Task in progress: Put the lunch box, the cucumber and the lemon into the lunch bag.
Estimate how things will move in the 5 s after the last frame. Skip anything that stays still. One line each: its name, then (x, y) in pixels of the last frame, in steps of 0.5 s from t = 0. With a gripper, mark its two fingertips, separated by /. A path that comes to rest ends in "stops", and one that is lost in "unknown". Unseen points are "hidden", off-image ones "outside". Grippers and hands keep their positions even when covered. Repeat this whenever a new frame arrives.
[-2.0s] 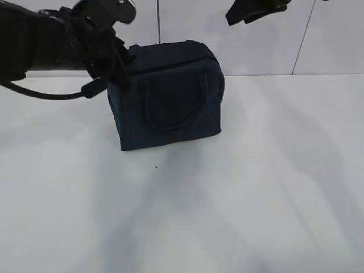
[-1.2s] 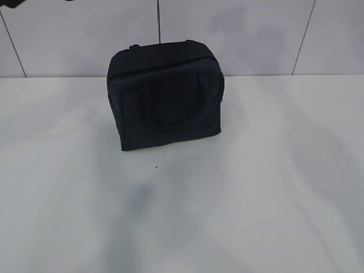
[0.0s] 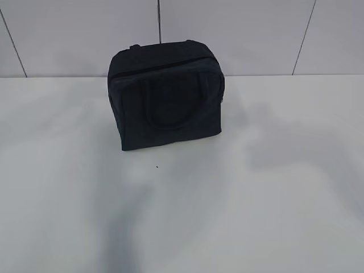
robot's left gripper: outside outside outside outside outside outside outside outside outside (79, 47)/(89, 60) (9, 73)/(24, 90)

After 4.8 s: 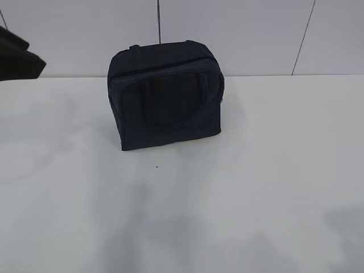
robot's left gripper: (27, 49)/(41, 64) outside outside outside stops

